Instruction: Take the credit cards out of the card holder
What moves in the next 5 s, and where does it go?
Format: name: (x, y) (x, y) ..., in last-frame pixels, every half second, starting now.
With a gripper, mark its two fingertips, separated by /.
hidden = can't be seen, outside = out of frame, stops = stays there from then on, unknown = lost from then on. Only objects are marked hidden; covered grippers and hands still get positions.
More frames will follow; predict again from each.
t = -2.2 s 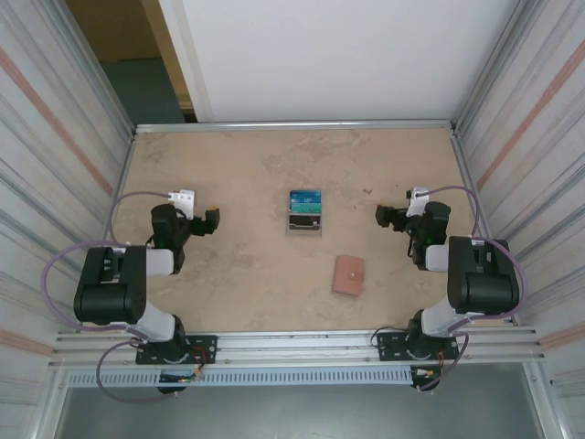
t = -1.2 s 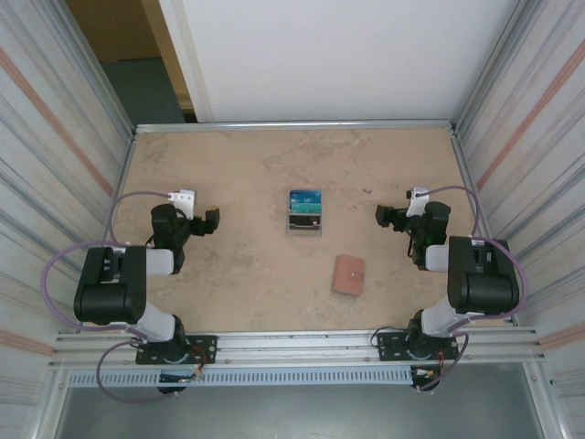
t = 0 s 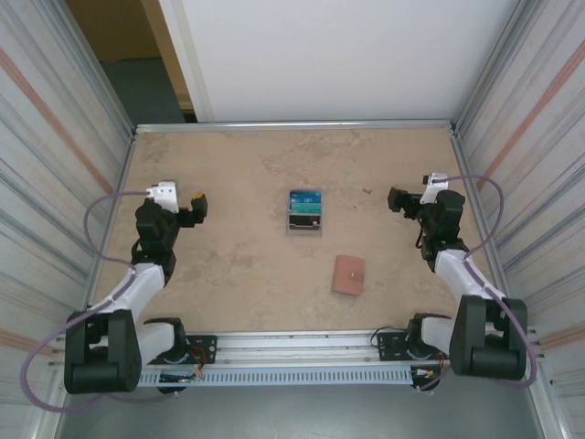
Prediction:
pink card holder: (348, 275) (348, 275) (348, 275) (348, 275) (348, 275) (347, 275) (345, 272) (341, 255) (337, 242) (334, 237) (330, 235)
robot's left gripper: (166, 193)/(199, 193) (187, 195)/(218, 195) (217, 213)/(247, 214) (218, 214)/(248, 212) (217, 215)/(247, 212) (218, 213)/(248, 211) (217, 211)/(248, 209) (234, 205)/(262, 200) (293, 222)/(313, 227) (316, 227)/(331, 233) (324, 231)/(331, 234)
robot's right gripper: (398, 185)/(429, 188) (388, 208)/(418, 218) (361, 249)/(391, 261) (341, 271)/(372, 281) (328, 273)/(359, 280) (328, 278)/(356, 283) (332, 276)/(354, 279) (330, 263)/(351, 262) (327, 248)/(347, 243) (323, 245)/(342, 241) (318, 243)/(337, 238)

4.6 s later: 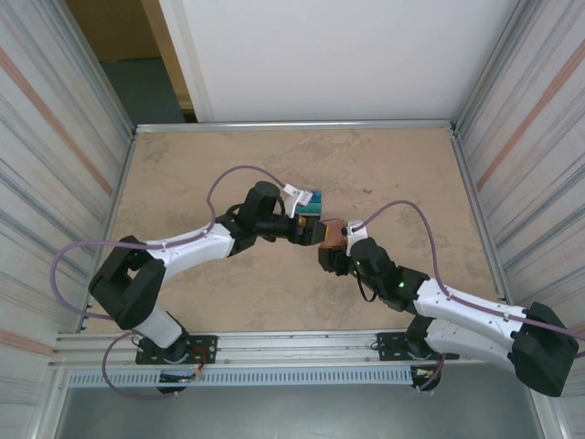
pink card holder: (334, 237) (329, 234) (320, 237) (311, 240) (306, 244) (306, 246) (308, 242) (311, 237) (314, 232) stops
robot's left gripper: (317, 228)/(331, 233) (325, 231)/(330, 233) (315, 226)/(317, 228) (305, 230)/(306, 233) (304, 236)/(303, 240) (305, 238)/(305, 241) (305, 235)/(304, 241) (299, 238)/(301, 250) (303, 231)/(305, 241) (307, 235)/(308, 240) (307, 238)/(308, 240)
robot's right gripper: (322, 245)/(341, 240) (317, 243)/(337, 237) (316, 237)/(343, 228) (326, 230)/(338, 224) (325, 236)/(329, 229) (313, 234)/(316, 228) (312, 231)/(313, 229) (322, 220)/(324, 219) (322, 220)/(324, 219) (319, 217)/(320, 217) (321, 219)/(328, 219)

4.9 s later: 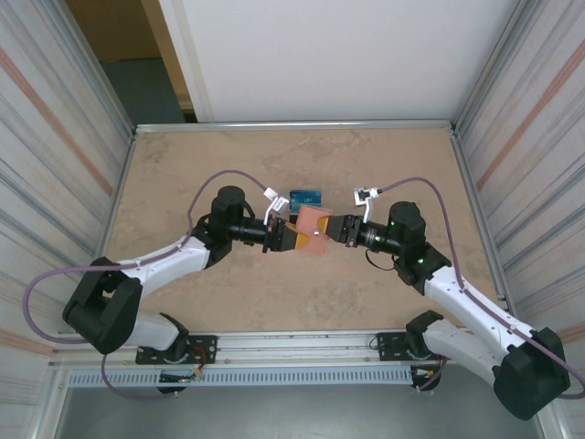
robot's right gripper: (320, 219)/(324, 218) (324, 221)/(338, 222) (312, 230)/(324, 231) (310, 225)/(324, 227) (309, 222)/(322, 224) (310, 221)/(323, 223) (311, 220)/(323, 223) (311, 217)/(324, 221) (309, 216)/(326, 221) (310, 217)/(322, 220) (311, 218)/(319, 221)

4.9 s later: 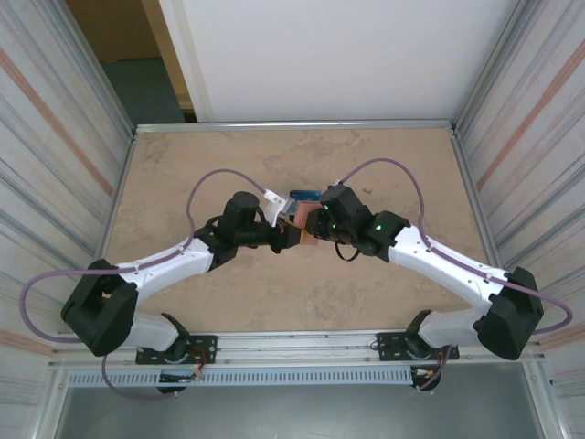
robot's right gripper: (311, 218)/(319, 221) (312, 218)/(318, 220) (312, 218)/(317, 219) (313, 218)/(318, 219) (315, 218)/(320, 219) (318, 219)/(323, 220) (327, 219)/(334, 221) (305, 214)/(314, 215) (307, 215)/(317, 216) (309, 218)/(319, 219) (316, 219)/(317, 219)

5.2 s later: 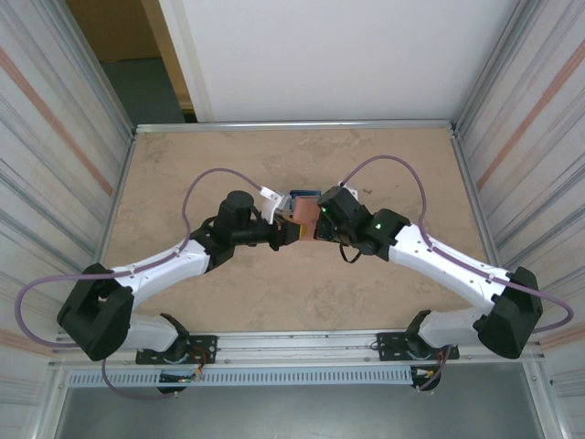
pink card holder: (305, 219) (302, 214) (306, 220) (307, 223) (308, 221) (309, 220) (311, 221) (310, 224) (312, 221) (314, 217) (317, 215)
robot's left gripper: (304, 227)/(306, 228) (298, 222)/(300, 223) (301, 229)/(302, 231) (301, 231)/(301, 234) (302, 228)/(301, 231) (303, 229)/(303, 232) (306, 232)/(305, 234) (310, 228)/(309, 237) (313, 226)/(318, 244) (310, 222)/(321, 236) (308, 218)/(319, 231)
robot's right gripper: (324, 222)/(324, 222) (332, 218)/(345, 221) (323, 214)/(343, 213) (325, 224)/(336, 218) (327, 224)/(334, 219) (323, 226)/(327, 222) (322, 226)/(325, 223) (323, 226)/(324, 225) (326, 225)/(327, 224) (327, 222)/(328, 221) (332, 221)/(334, 221)

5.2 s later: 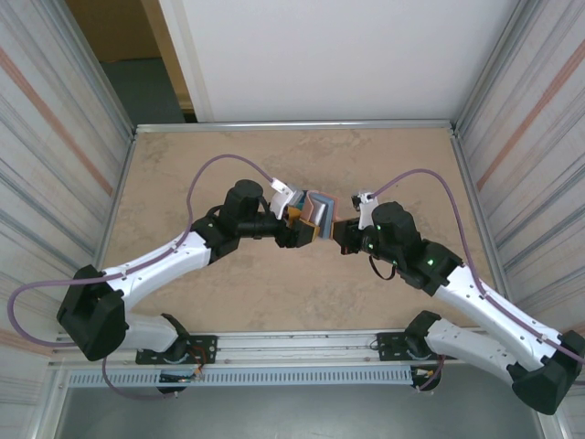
pink card holder: (318, 215) (316, 217) (318, 216) (319, 216) (323, 219) (326, 221) (329, 221) stops
robot's left gripper: (308, 219)/(319, 230) (315, 226)/(324, 235) (318, 228)/(320, 231) (314, 227)/(315, 227) (315, 235)/(316, 236) stops
robot's right gripper: (333, 222)/(335, 221) (334, 221)/(335, 221) (336, 220)/(338, 219) (332, 220)/(340, 218) (321, 225)/(338, 220) (325, 222)/(336, 220) (331, 219)/(338, 218) (332, 219)/(340, 218) (324, 223)/(340, 219) (319, 228)/(337, 222) (326, 226)/(340, 221)

